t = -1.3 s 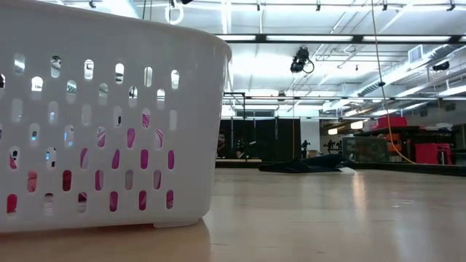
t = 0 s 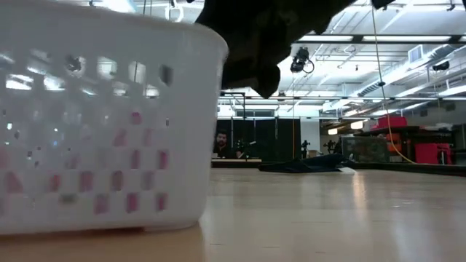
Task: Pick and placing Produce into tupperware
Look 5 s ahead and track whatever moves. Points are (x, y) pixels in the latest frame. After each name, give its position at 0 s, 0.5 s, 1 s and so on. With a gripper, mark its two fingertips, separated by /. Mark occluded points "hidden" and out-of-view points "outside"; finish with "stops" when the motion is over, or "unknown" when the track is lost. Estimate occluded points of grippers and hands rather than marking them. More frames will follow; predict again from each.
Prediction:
robot's left gripper: outside outside outside outside outside outside outside (106, 23)/(102, 16) (108, 29)/(104, 22) (106, 47)/(103, 42) (107, 48)/(103, 42)
robot's right gripper: (164, 77)/(175, 90) (162, 75)/(176, 89) outside/(226, 23) outside outside outside outside/(375, 19) (425, 5)/(390, 34) (416, 5)/(385, 32) (413, 14)/(384, 41) (412, 21)/(384, 47)

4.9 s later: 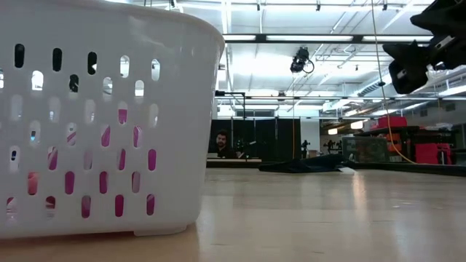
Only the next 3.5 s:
robot's left gripper: (108, 50)/(104, 43) (101, 80)/(97, 75) stops

